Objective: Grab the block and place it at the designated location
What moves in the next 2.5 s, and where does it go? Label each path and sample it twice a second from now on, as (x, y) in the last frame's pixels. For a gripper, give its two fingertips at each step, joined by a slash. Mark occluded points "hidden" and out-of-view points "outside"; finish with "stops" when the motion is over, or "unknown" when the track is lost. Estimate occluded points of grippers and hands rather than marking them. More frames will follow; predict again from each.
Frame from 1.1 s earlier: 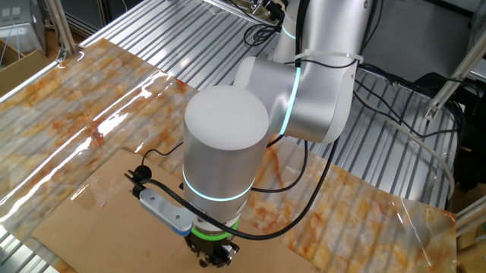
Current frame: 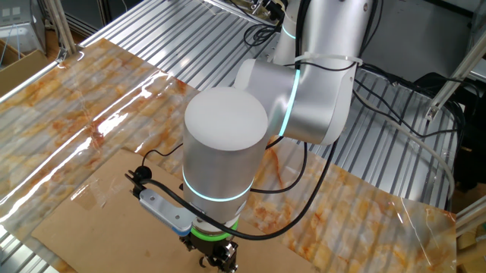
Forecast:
gripper: (221, 269)/(193, 249) (216, 266)/(197, 253) (211, 263)/(202, 256) (212, 264)/(201, 256) (221, 267)/(192, 243) (220, 254)/(187, 221)

